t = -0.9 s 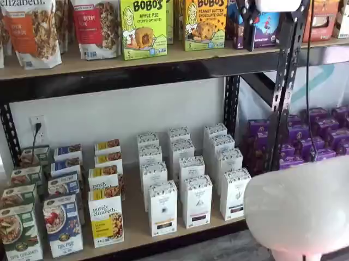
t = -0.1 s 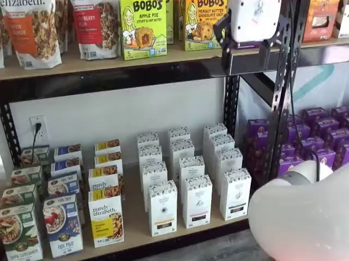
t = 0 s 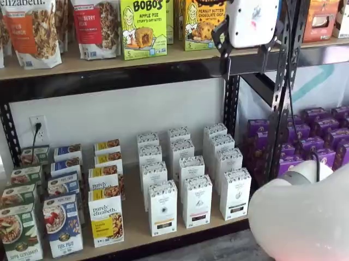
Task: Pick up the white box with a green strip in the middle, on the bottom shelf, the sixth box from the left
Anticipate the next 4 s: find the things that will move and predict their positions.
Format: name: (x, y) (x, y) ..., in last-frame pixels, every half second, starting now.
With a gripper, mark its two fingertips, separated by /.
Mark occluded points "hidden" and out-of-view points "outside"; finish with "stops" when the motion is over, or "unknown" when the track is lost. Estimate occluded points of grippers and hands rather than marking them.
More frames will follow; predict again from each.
black two-finger robot gripper: (226, 79)/(262, 74) (220, 105)/(254, 98) (222, 134)/(251, 128) (224, 162)/(251, 155) (223, 180)/(248, 173) (218, 186)/(243, 180) (214, 193)/(239, 187) (218, 194)/(244, 187) (222, 193)/(248, 187)

